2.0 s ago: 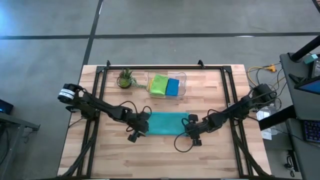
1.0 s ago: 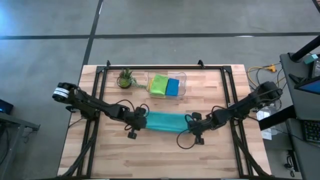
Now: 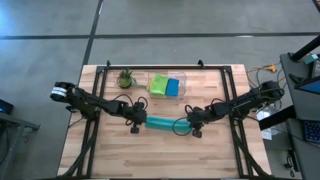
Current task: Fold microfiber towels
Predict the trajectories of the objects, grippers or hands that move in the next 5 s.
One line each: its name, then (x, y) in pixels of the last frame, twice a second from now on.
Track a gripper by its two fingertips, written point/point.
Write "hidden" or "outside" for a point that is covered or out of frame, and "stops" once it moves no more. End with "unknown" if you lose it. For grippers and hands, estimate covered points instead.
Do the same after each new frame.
robot's left gripper: (146, 122)/(146, 122) (147, 118)/(147, 118) (147, 115)/(147, 120) (146, 115)/(147, 120) (148, 116)/(151, 120) (148, 120)/(149, 123) (146, 116)/(147, 120) (152, 115)/(152, 115) (150, 125)/(150, 125) (148, 138)/(148, 138) (149, 134)/(149, 134)
robot's right gripper: (189, 127)/(189, 127) (189, 123)/(189, 123) (189, 124)/(190, 122) (186, 121)/(187, 117) (178, 122)/(179, 118) (168, 122)/(169, 117) (169, 134)/(170, 130) (177, 138)/(177, 138) (186, 127)/(186, 127) (179, 116)/(179, 116) (172, 126)/(172, 126)

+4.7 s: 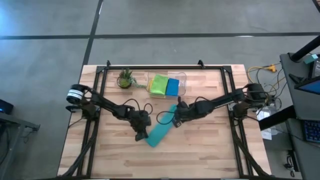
teal microfiber towel: (163, 125) (163, 125) (163, 125) (163, 125) (163, 125) (163, 125) (163, 125) (162, 126) (157, 122) (152, 119) (148, 117)
robot's left gripper: (147, 138)/(147, 138) (150, 132)/(150, 133) (147, 131)/(147, 131) (146, 128)/(146, 128) (145, 128)/(145, 128) (145, 128)/(145, 128) (145, 128)/(145, 128) (145, 128)/(145, 128) (144, 119)/(144, 119) (139, 109)/(137, 113) (142, 104)/(138, 114)
robot's right gripper: (179, 117)/(179, 117) (168, 130)/(169, 128) (168, 129)/(166, 123) (169, 131)/(166, 126) (168, 130)/(164, 125) (169, 127)/(166, 123) (167, 125)/(167, 125) (162, 121)/(162, 121) (161, 118)/(161, 118) (153, 112)/(153, 112) (149, 110)/(149, 110)

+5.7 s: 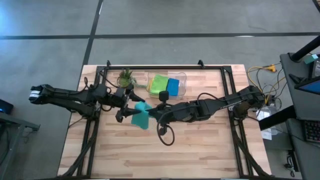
teal microfiber towel: (142, 115) (141, 114) (138, 114) (139, 113) (140, 110) (144, 109) (147, 109) (150, 111) (150, 114) (146, 108) (146, 106)
robot's left gripper: (145, 102)/(142, 111) (140, 99)/(136, 109) (140, 100)/(135, 110) (131, 92)/(124, 101) (114, 80)/(105, 90) (119, 73)/(111, 81) (129, 72)/(120, 77) (144, 73)/(140, 87) (152, 86)/(143, 101) (155, 93)/(144, 107) (159, 95)/(149, 109)
robot's right gripper: (146, 110)/(146, 110) (144, 107)/(144, 107) (139, 109)/(139, 109) (142, 103)/(142, 103) (143, 101)/(143, 101) (145, 100)/(145, 100) (149, 99)/(149, 99) (154, 100)/(154, 100) (154, 103)/(154, 103) (152, 97)/(152, 97) (152, 95)/(152, 95)

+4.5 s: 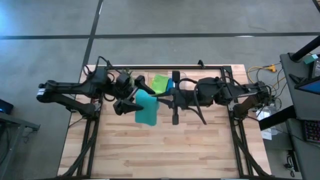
teal microfiber towel: (146, 108) (146, 106) (146, 104) (147, 103) (148, 101) (149, 100) (149, 100) (152, 97) (153, 98) (157, 94) (170, 86)
robot's left gripper: (155, 93)/(144, 107) (159, 95)/(149, 109) (160, 98)/(151, 111) (160, 96)/(152, 110) (159, 97)/(154, 107) (159, 98)/(155, 106) (157, 101)/(157, 102) (157, 102)/(157, 102) (159, 101)/(158, 102) (162, 99)/(161, 100) (173, 89)/(173, 89)
robot's right gripper: (152, 97)/(152, 97) (152, 95)/(152, 95) (152, 94)/(152, 94) (153, 92)/(153, 92) (153, 92)/(153, 92) (153, 92)/(153, 92) (154, 93)/(154, 93) (161, 84)/(161, 82) (172, 80)/(174, 76) (174, 82)/(176, 78) (187, 84)/(188, 81)

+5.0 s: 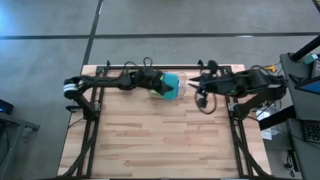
teal microfiber towel: (170, 86) (174, 81) (174, 84) stops
robot's left gripper: (173, 89)/(173, 89) (179, 83)/(179, 83) (178, 86)/(178, 86) (177, 87)/(178, 88) (174, 86)/(179, 87) (168, 84)/(174, 86) (170, 83)/(175, 85) (167, 89)/(167, 89) (167, 81)/(167, 81) (172, 78)/(172, 78) (139, 61)/(139, 61)
robot's right gripper: (187, 84)/(188, 81) (212, 77)/(213, 75) (215, 78)/(215, 76) (211, 80)/(211, 79) (210, 80)/(211, 78) (211, 80)/(211, 78) (210, 79)/(211, 77) (210, 78)/(211, 76) (212, 82)/(213, 80) (191, 90)/(191, 89) (214, 49)/(214, 49)

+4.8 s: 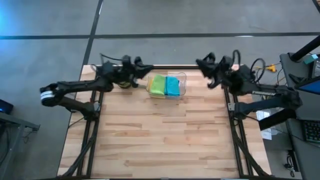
robot's left gripper: (154, 66)/(154, 66) (123, 69)/(123, 69) (119, 79)/(119, 79) (121, 85)/(121, 85) (127, 97)/(127, 97) (129, 101)/(129, 101) (131, 103)/(131, 103) stops
robot's right gripper: (195, 62)/(195, 62) (235, 59)/(235, 59) (227, 74)/(227, 74) (222, 77)/(222, 77) (211, 87)/(211, 87) (210, 95)/(210, 95) (202, 97)/(202, 97) stops

